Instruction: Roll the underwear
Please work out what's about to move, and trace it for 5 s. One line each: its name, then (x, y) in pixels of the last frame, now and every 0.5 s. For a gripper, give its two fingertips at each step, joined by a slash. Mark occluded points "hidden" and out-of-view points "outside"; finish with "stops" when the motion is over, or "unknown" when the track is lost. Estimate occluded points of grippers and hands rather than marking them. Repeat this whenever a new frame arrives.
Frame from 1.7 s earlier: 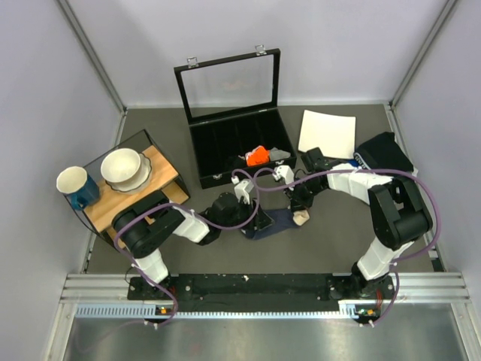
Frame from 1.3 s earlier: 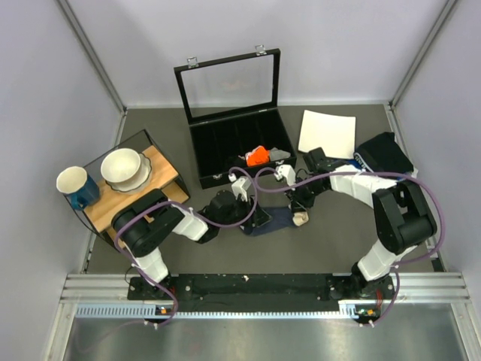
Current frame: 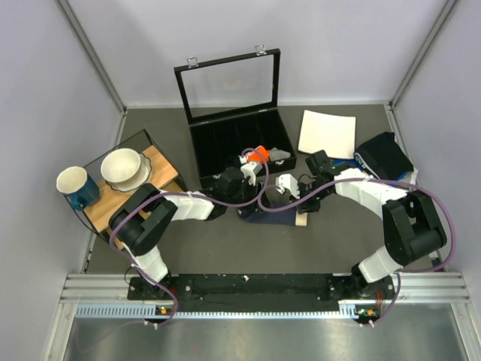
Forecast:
navy underwear with cream waistband: (274, 215) (272, 213) (271, 212) (270, 211) (270, 211) (273, 220) (280, 241) (277, 240) stops
robot's left gripper: (263, 202)/(271, 205) (261, 199)/(270, 202) (255, 187)/(264, 191) (251, 228)/(259, 228) (259, 227)/(268, 228) (237, 213)/(245, 221) (248, 244)/(251, 259) (253, 259)/(256, 275) (277, 250)/(282, 267) (279, 248)/(285, 262) (284, 256)/(284, 256)
robot's right gripper: (298, 212)/(298, 211) (297, 214)/(297, 209) (301, 222)/(294, 208) (308, 224)/(297, 214) (307, 222)/(296, 214) (300, 220)/(298, 219) (306, 259)/(304, 258) (289, 253)/(289, 252) (289, 255)/(289, 254) (289, 256)/(289, 255) (288, 252)/(287, 248)

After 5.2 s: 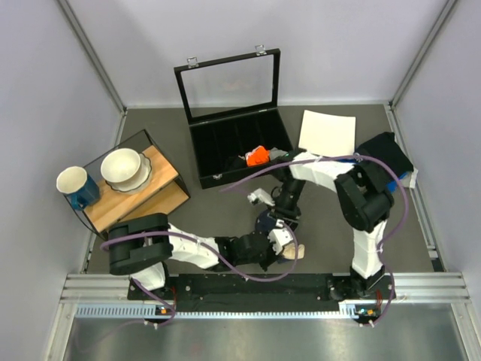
robot's left gripper: (283, 256)/(283, 256) (275, 252)/(275, 252) (274, 250)/(274, 250) (274, 249)/(274, 249) (274, 248)/(274, 248) (274, 248)/(274, 248) (266, 238)/(270, 239) (236, 221)/(242, 229) (251, 243)/(254, 257) (273, 236)/(274, 251) (276, 241)/(276, 249)
robot's right gripper: (288, 238)/(287, 233) (298, 227)/(295, 219) (290, 252)/(282, 241) (288, 254)/(281, 244) (284, 250)/(277, 239) (289, 258)/(282, 247) (280, 248)/(276, 241) (278, 246)/(276, 242) (280, 246)/(279, 244) stops

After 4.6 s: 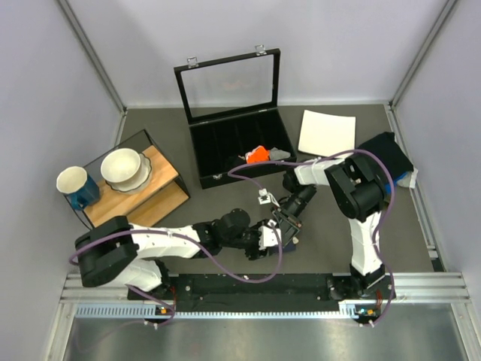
robot's left gripper: (273, 238)/(274, 253) (276, 246)/(276, 246) (277, 245)/(277, 245) (275, 239)/(275, 239) (274, 238)/(274, 238) (270, 225)/(279, 229) (232, 196)/(248, 209) (252, 217)/(262, 230) (270, 215)/(279, 227) (283, 220)/(289, 230) (286, 227)/(286, 227)
robot's right gripper: (281, 246)/(281, 245) (282, 246)/(281, 245) (293, 219)/(293, 213) (304, 240)/(299, 220) (294, 248)/(285, 230) (286, 234)/(284, 230) (291, 236)/(290, 232) (291, 232)/(291, 230) stops

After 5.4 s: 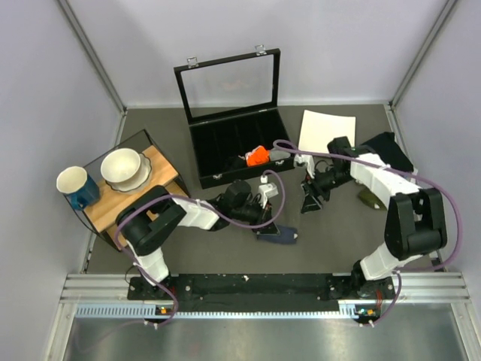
navy underwear with cream waistband: (277, 235) (251, 182) (223, 149) (211, 156) (210, 158) (205, 162) (208, 168) stops
robot's left gripper: (279, 231)/(279, 232) (250, 179)/(251, 180) (222, 146)/(224, 147) (210, 153)/(212, 153) (207, 155)/(209, 155) (203, 159)/(205, 159) (209, 169)/(211, 169) stops

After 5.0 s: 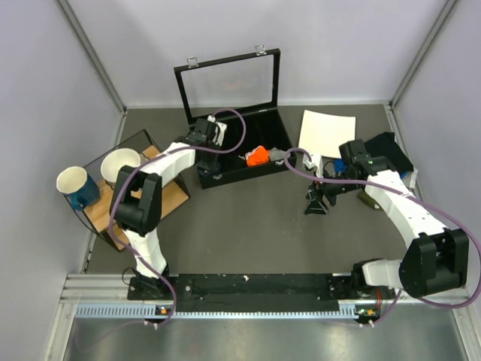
robot's left gripper: (211, 167)/(213, 167) (208, 165)/(217, 168) (207, 161)/(218, 164) (206, 167)/(212, 169) (207, 174)/(207, 174) (208, 178)/(208, 178) (208, 179)/(208, 179) (205, 172)/(210, 174) (205, 163)/(206, 163) (205, 177)/(205, 177) (204, 174)/(206, 174)

